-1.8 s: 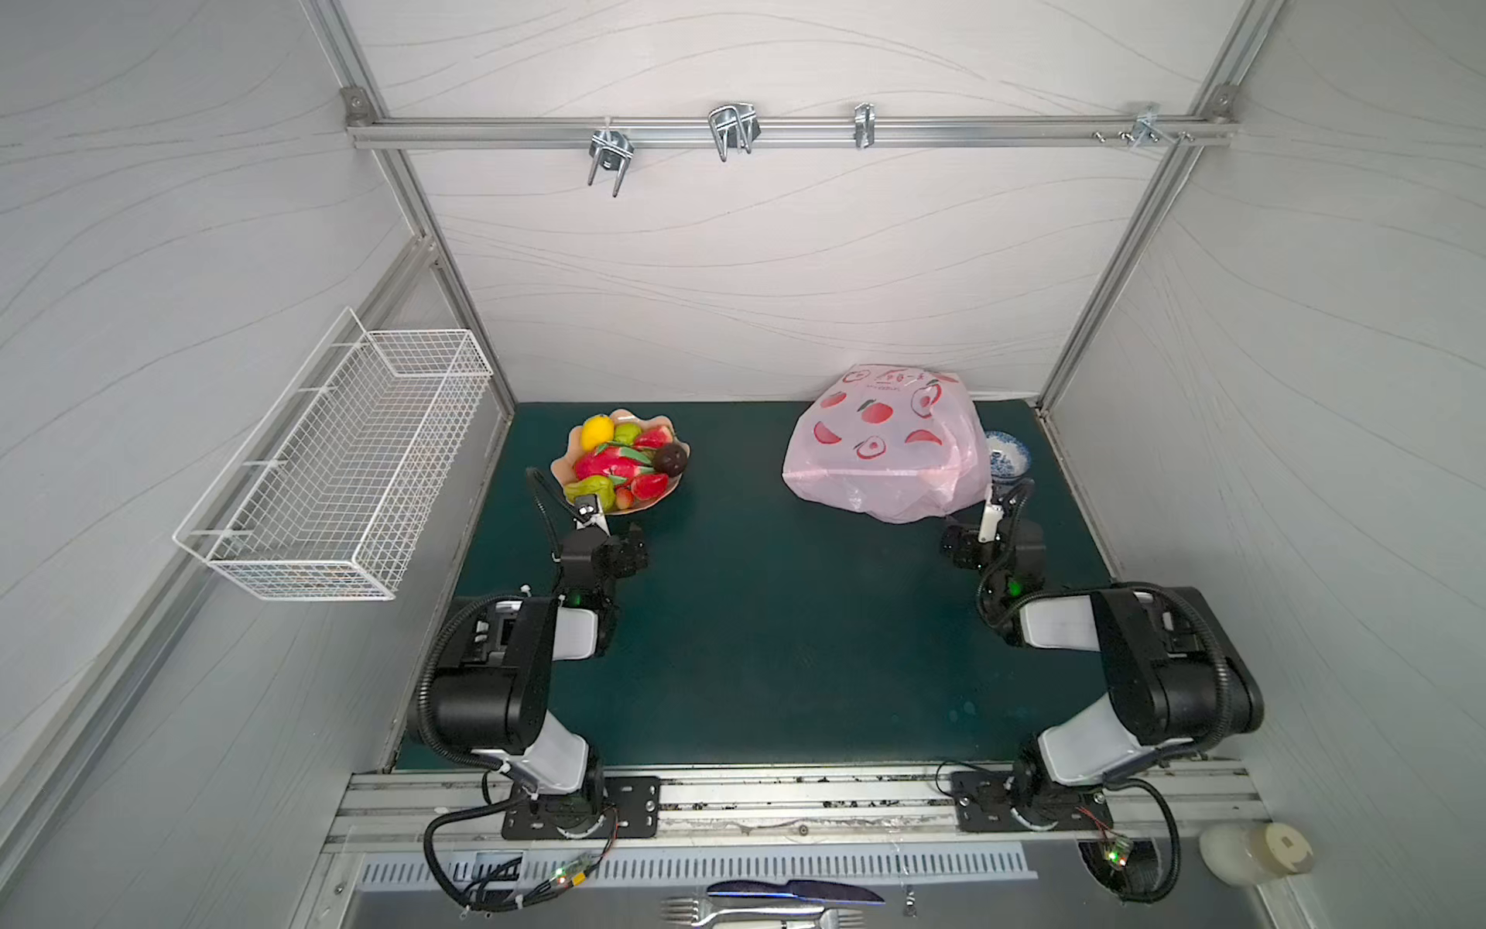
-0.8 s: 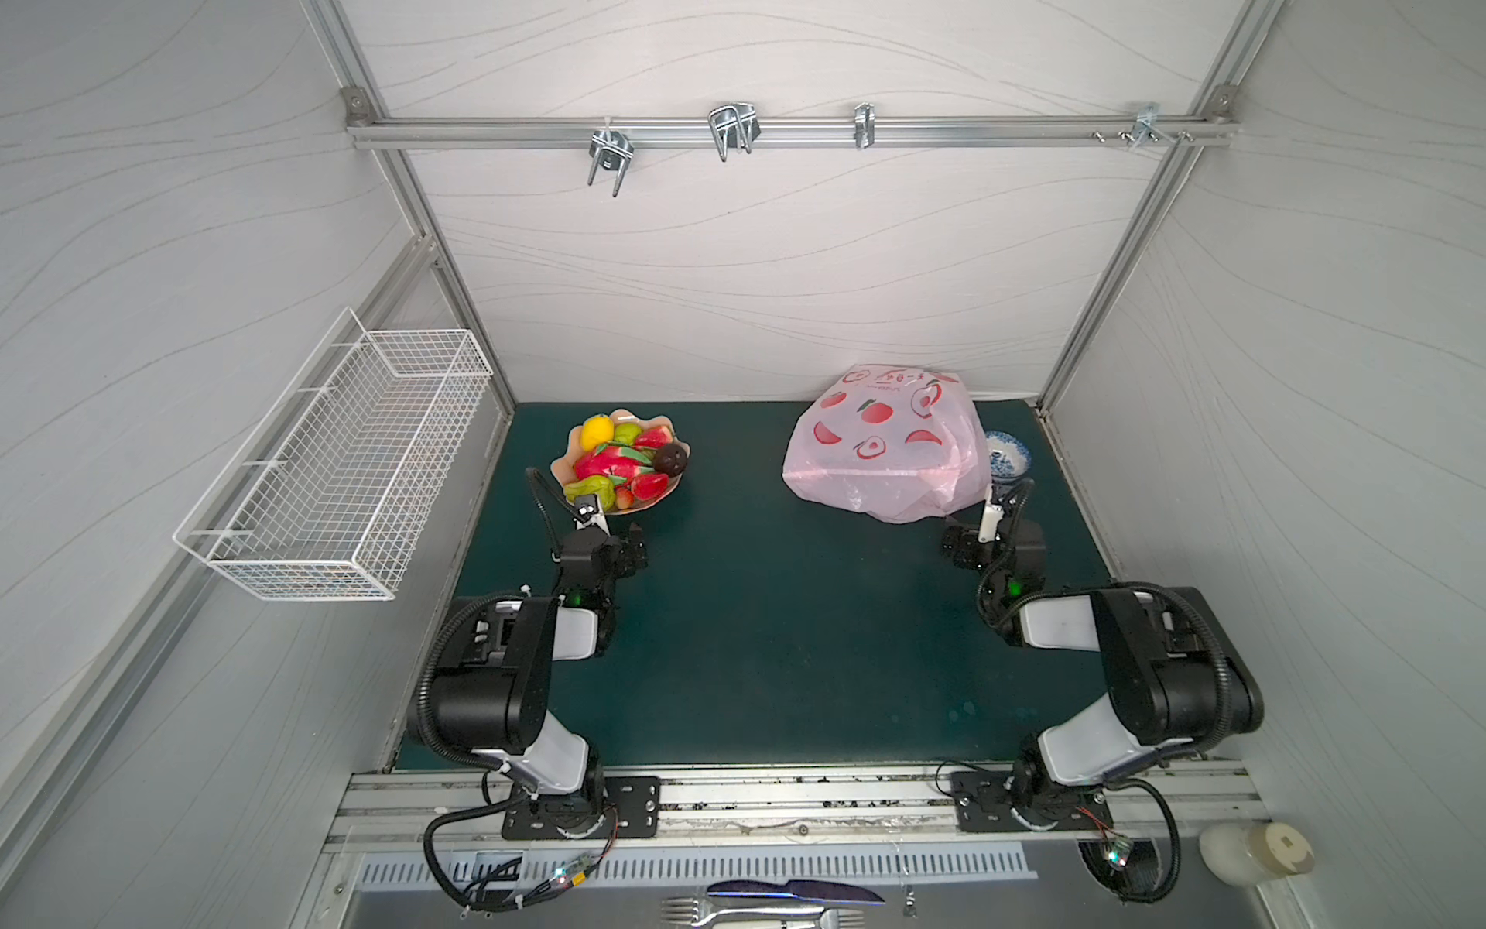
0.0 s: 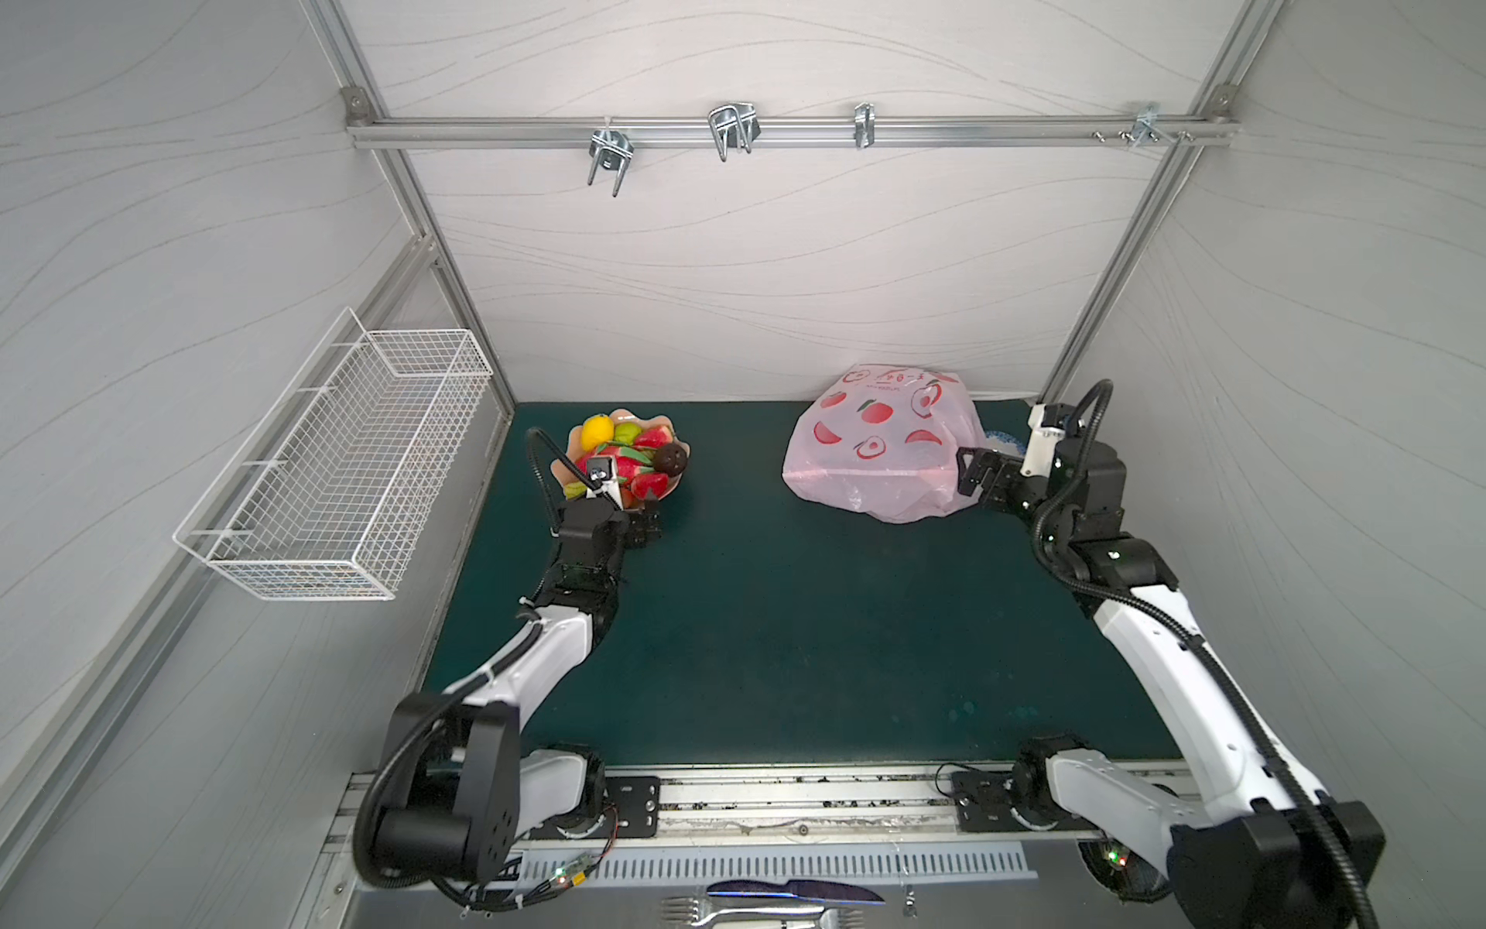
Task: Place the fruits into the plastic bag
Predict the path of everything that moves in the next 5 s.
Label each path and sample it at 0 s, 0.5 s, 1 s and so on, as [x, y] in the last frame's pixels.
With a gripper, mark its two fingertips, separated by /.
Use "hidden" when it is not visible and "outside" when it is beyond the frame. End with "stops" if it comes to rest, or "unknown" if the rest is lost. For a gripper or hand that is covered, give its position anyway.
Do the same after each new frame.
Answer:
pink plastic bag: [887, 446] [887, 446] [882, 458] [848, 516] [810, 584] [817, 559] [830, 529] [845, 523] [887, 521] [898, 520] [901, 520]
robot's left gripper: [590, 489]/[648, 489] [631, 452]/[686, 443] [690, 518]/[733, 501] [693, 486]/[738, 470] [664, 433]/[714, 422] [665, 507]/[713, 498] [680, 531]/[726, 522] [744, 530]/[784, 521] [784, 520]/[823, 513] [673, 518]/[724, 504] [621, 552]/[677, 536]
robot's right gripper: [962, 447]/[1018, 458] [941, 447]/[980, 469] [945, 491]/[949, 494] [920, 537]/[921, 537] [908, 587]/[908, 587] [911, 475]/[941, 470] [899, 467]/[952, 475] [921, 520]/[973, 531] [918, 528]/[971, 543] [858, 543]/[920, 533] [805, 546]/[856, 518]

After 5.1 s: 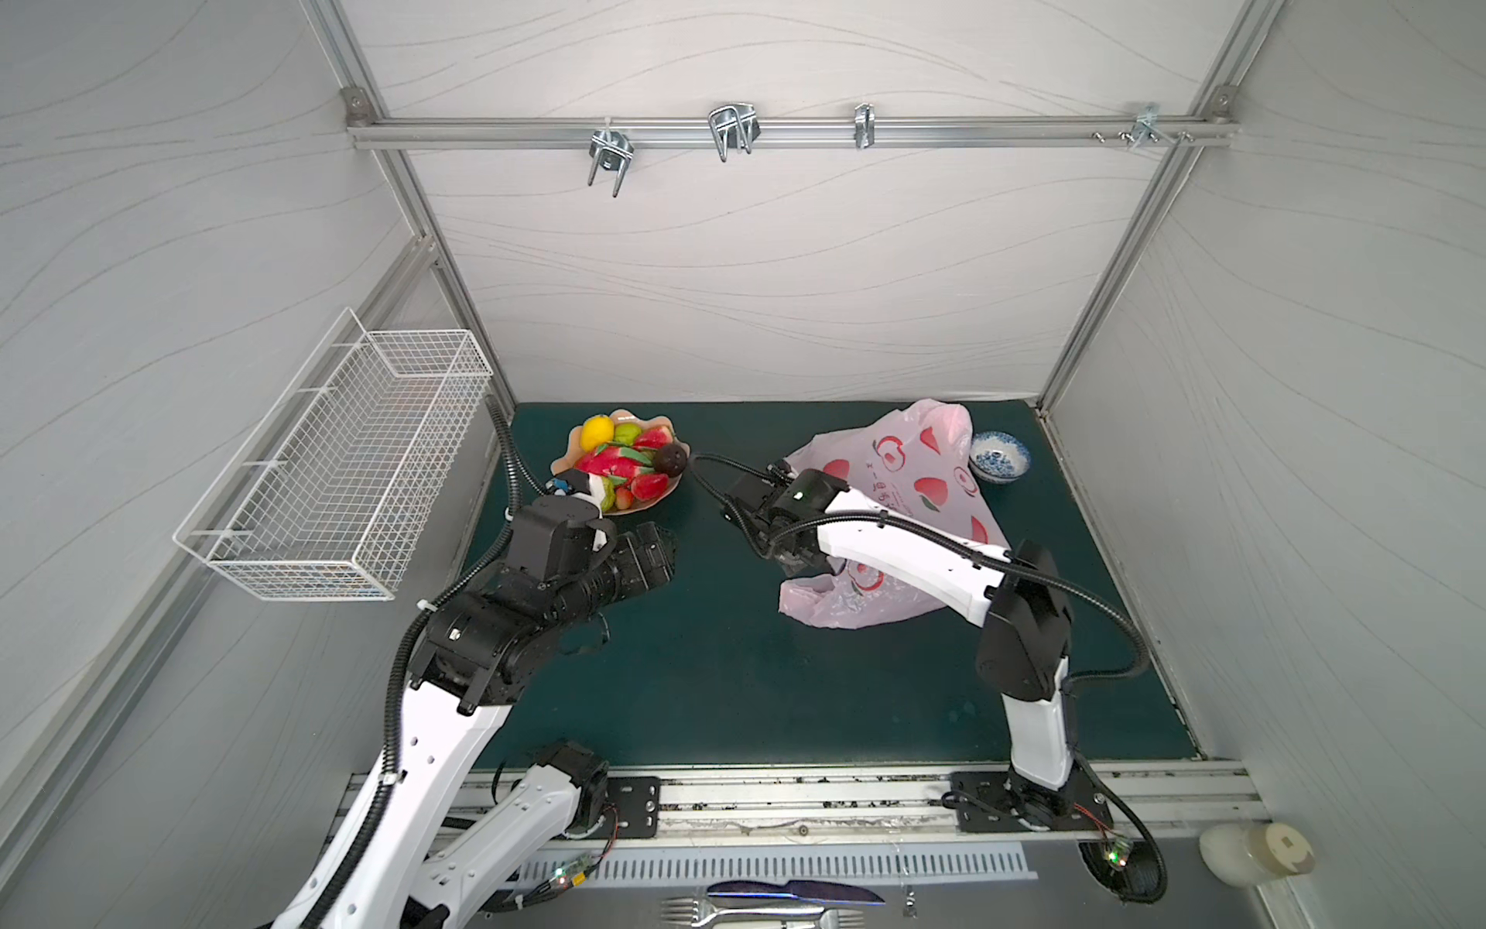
pink plastic bag: [901, 520] [901, 520] [895, 518] [888, 517] [886, 523] [887, 536] [889, 543] [887, 540] [878, 535] [868, 530] [866, 530]
robot's left gripper: [618, 556]/[674, 540] [605, 571]/[663, 555] [595, 574]/[654, 558] [592, 578]/[650, 560] [638, 570]/[689, 554] [682, 566]/[726, 548] [676, 541]/[716, 515] [627, 505]/[677, 485] [588, 516]/[632, 488] [589, 520]/[617, 480] [588, 516]/[610, 474]
robot's right gripper: [806, 546]/[855, 517] [823, 547]/[862, 517] [854, 528]/[870, 516] [862, 505]/[863, 505] [883, 492]/[883, 492] [901, 503]/[901, 503] [891, 511]/[892, 512] [889, 505]/[889, 505] [874, 508]/[874, 508] stops

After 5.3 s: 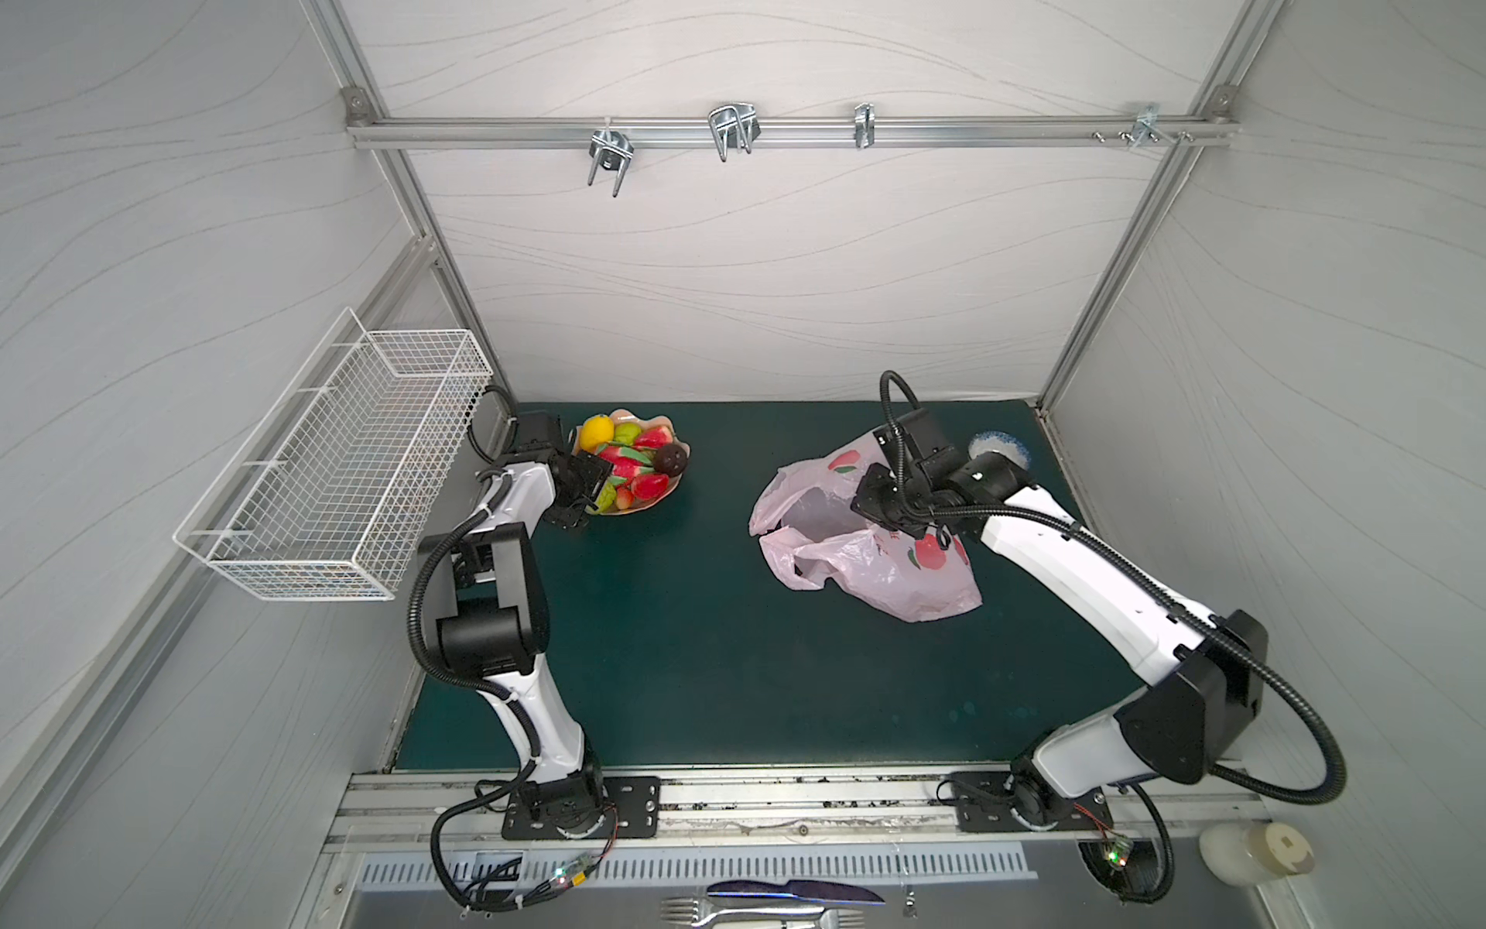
green pear: [599, 492] [599, 492] [606, 486] [639, 476] [682, 467] [722, 480] [763, 505] [799, 531] [810, 553] [816, 570] [822, 588]
robot's left gripper: [586, 517]/[608, 476] [589, 512]/[605, 481] [591, 499]/[605, 470] [633, 487]/[648, 460] [677, 477]/[692, 452] [724, 486]/[741, 469] [769, 510]/[788, 501] [793, 542]/[815, 540] [796, 566]/[820, 567] [804, 580]/[829, 588] [808, 596]/[833, 606]

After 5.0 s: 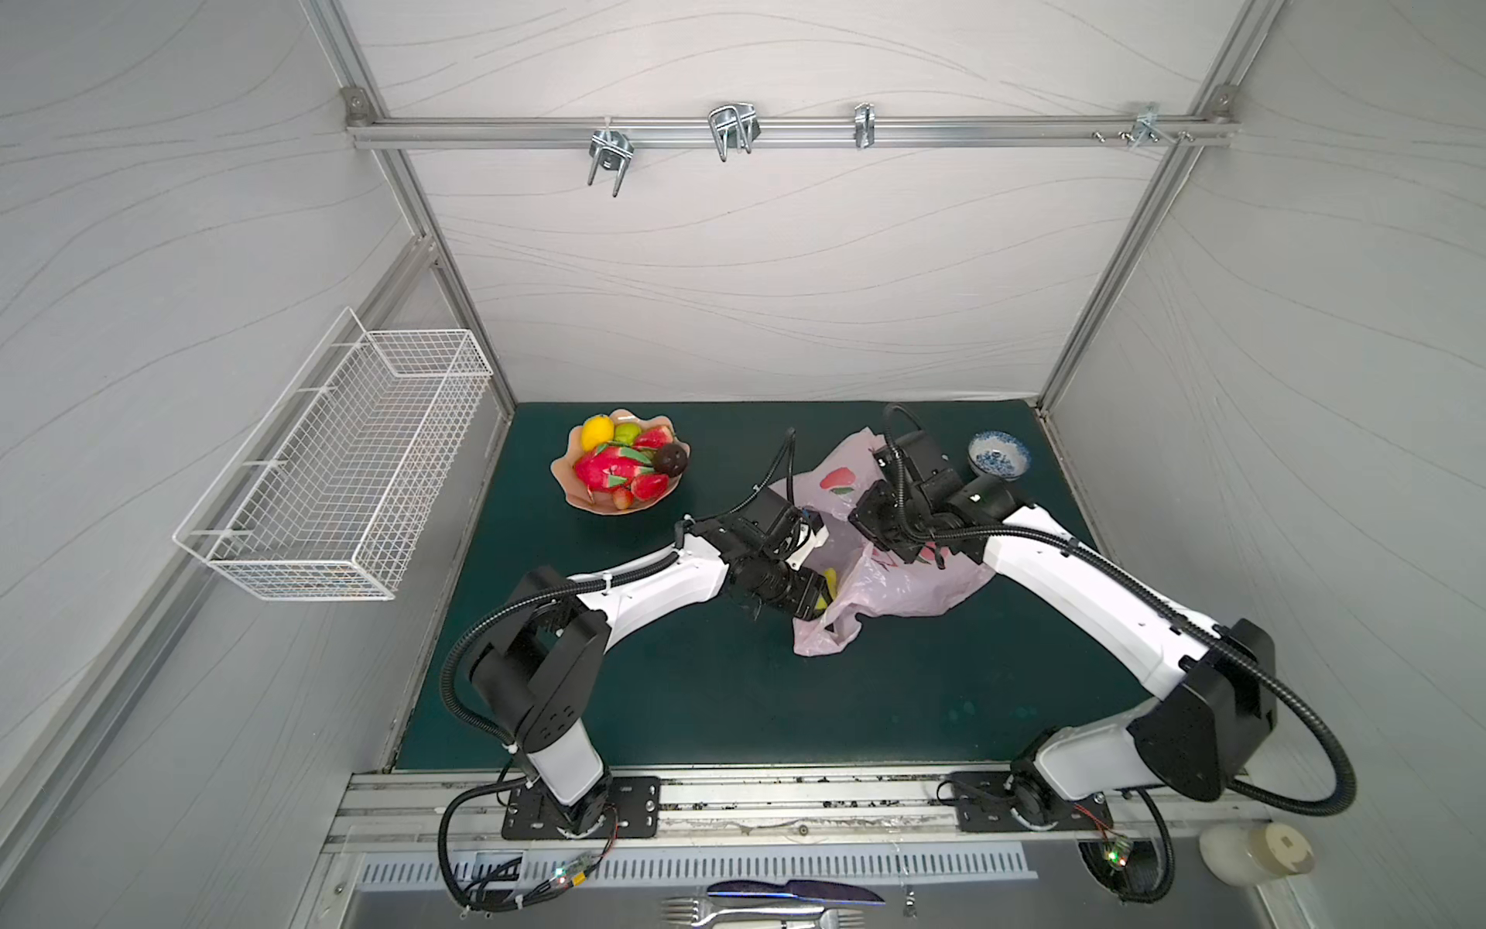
robot's left gripper: [806, 598]/[832, 608] [826, 572]/[851, 582] [841, 566]/[867, 570] [846, 576]/[877, 579] [845, 580]/[881, 582] [814, 553]/[852, 555] [769, 530]/[809, 531] [676, 500]/[722, 494] [638, 499]/[687, 489] [627, 496]/[680, 485] [624, 494]/[675, 483]

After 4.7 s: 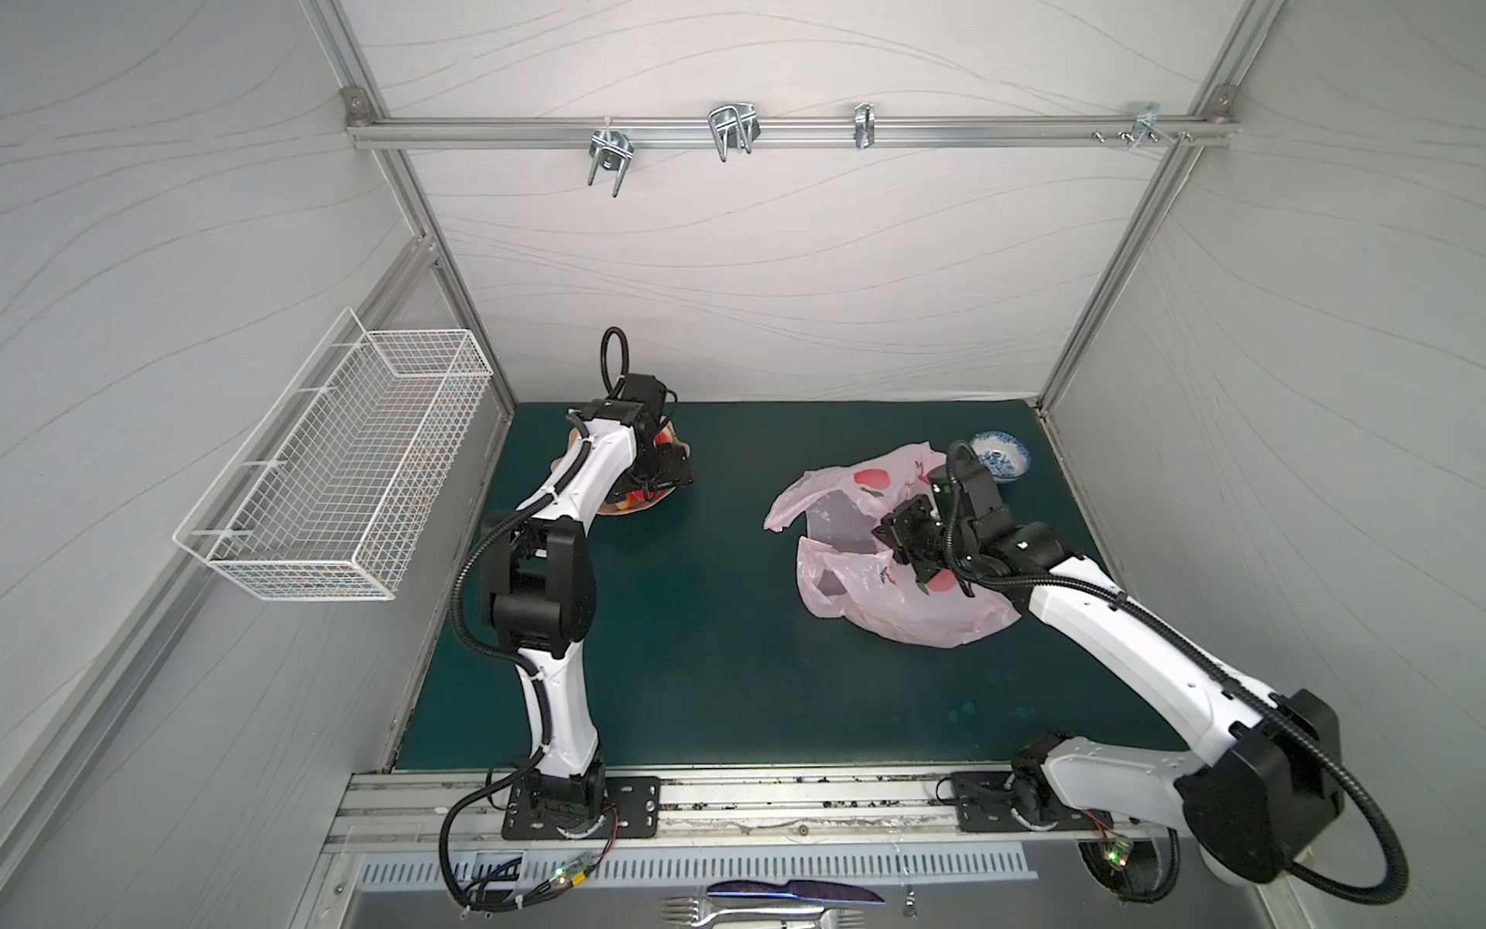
red strawberry: [650, 488] [650, 488] [650, 488] [650, 488] [650, 486] [650, 477] [650, 469] [658, 465] [690, 476] [737, 495] [785, 513]
robot's left gripper: [627, 494]/[678, 483] [625, 498]/[674, 487] [627, 496]/[673, 485] [630, 492]/[672, 482] [633, 491]/[670, 483] [638, 490]/[666, 484] [636, 475]/[662, 469] [642, 459]/[668, 452] [668, 475]/[691, 466] [727, 505]/[748, 501] [776, 519]/[795, 519]

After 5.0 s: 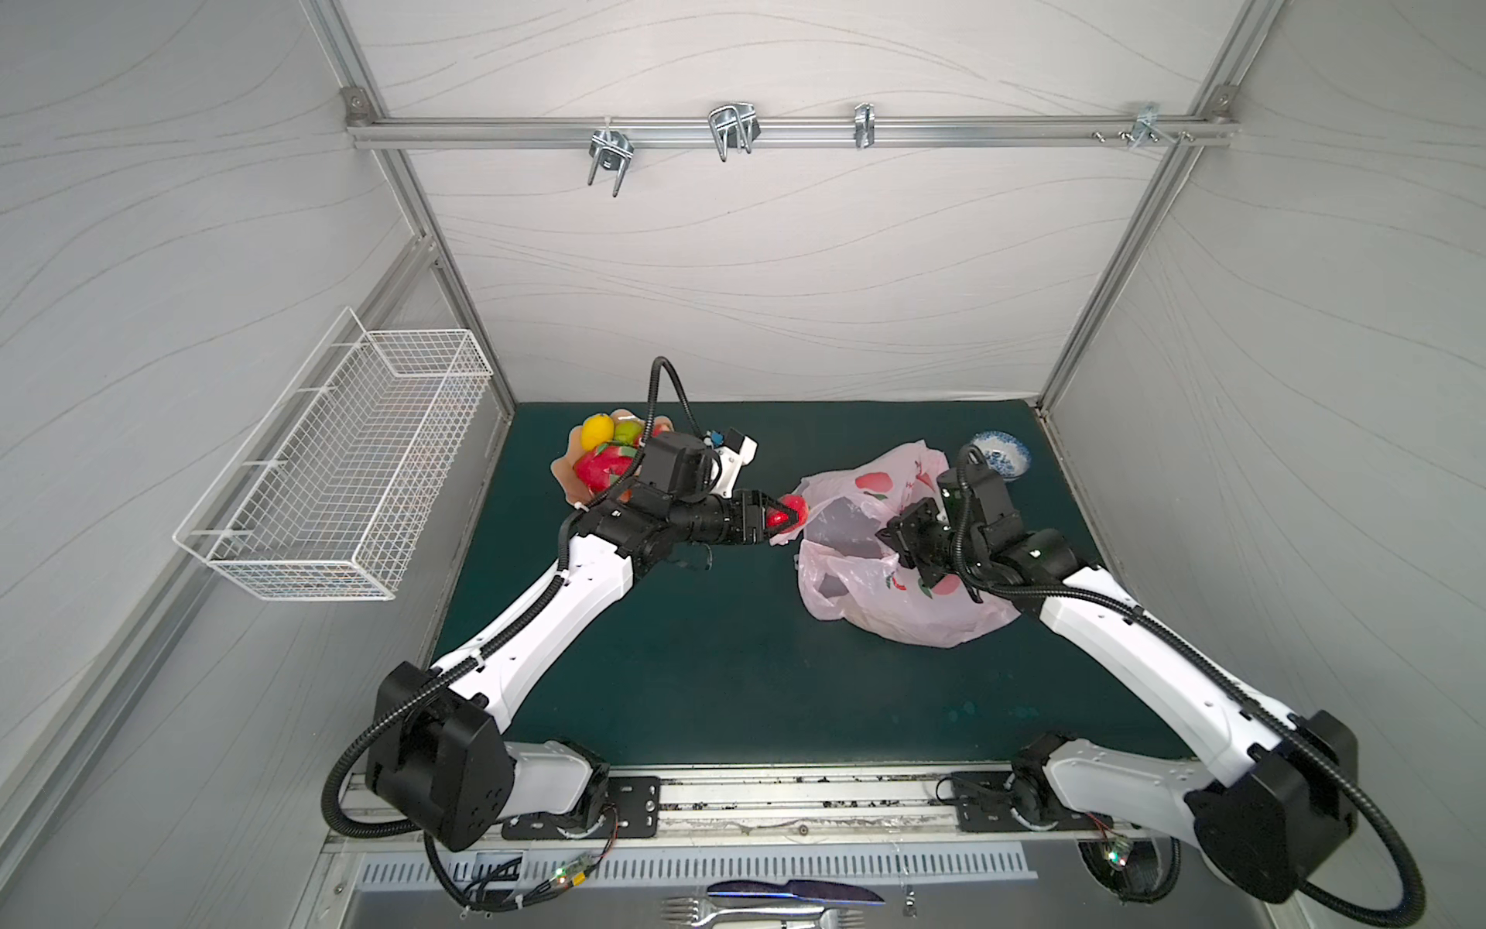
red strawberry: [785, 513] [804, 531] [824, 549] [839, 562] [847, 566] [854, 571] [871, 560] hidden hidden hidden [850, 602]
robot's left gripper: [776, 519]/[795, 519] [798, 531]/[819, 534] [823, 544]/[844, 550] [825, 576]/[846, 586] [823, 594]/[844, 606] [844, 572]/[865, 584] [867, 558]/[888, 565] [868, 563]/[903, 570] [859, 559]/[898, 564] [842, 559]/[881, 566] [815, 562]/[854, 574]

